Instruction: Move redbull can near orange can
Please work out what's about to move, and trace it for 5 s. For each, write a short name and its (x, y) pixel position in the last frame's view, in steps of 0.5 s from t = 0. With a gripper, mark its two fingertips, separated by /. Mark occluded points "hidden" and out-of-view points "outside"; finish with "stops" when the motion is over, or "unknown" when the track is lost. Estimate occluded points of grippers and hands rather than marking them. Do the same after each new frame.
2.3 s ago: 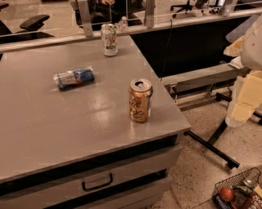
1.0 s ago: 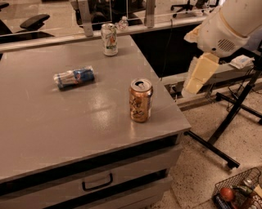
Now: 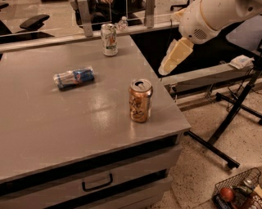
blue and silver Red Bull can: (74, 78) (74, 78) (74, 78) (74, 78) (74, 78) (74, 78) (74, 78) (74, 78) (71, 79) (75, 77) (89, 71)
robot gripper: (172, 17)/(162, 73) (166, 19)/(154, 72) (154, 23)/(136, 70) (127, 30)/(116, 75) (108, 38)/(102, 81) (94, 47)/(93, 88) (86, 53)/(87, 92) (81, 59)/(82, 94) (76, 69)/(77, 89) (80, 68)/(82, 83) (95, 62)/(97, 76)

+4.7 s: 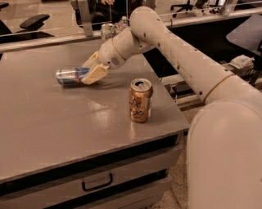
blue and silver Red Bull can: (76, 76) (96, 68) (112, 67) (126, 68) (131, 69) (132, 70) (129, 70) (125, 71) (120, 73) (122, 69) (124, 65)
robot gripper: (82, 68)/(83, 81) (102, 60)/(104, 74) (116, 58)/(121, 72) (129, 58)/(135, 73) (133, 58)/(141, 74) (135, 59)/(142, 76) (132, 60)/(139, 75) (127, 61)/(134, 76) (122, 62)/(130, 76) (125, 58)/(132, 73) (127, 54)/(133, 69)

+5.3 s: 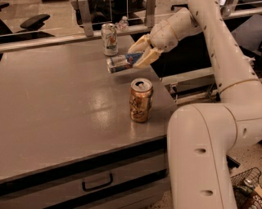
blue and silver Red Bull can: (126, 62) (125, 63) (125, 65) (126, 69) (128, 77) (130, 85) (132, 90) (134, 94) (135, 96) stops
robot gripper: (129, 52)/(135, 66) (128, 52)/(134, 67) (128, 54)/(135, 69) (128, 58)/(137, 73) (130, 65)/(142, 79) (131, 72)/(147, 86) (133, 77)/(150, 91) (133, 75)/(155, 96) (131, 64)/(167, 104) (142, 59)/(177, 103) (153, 54)/(187, 102)

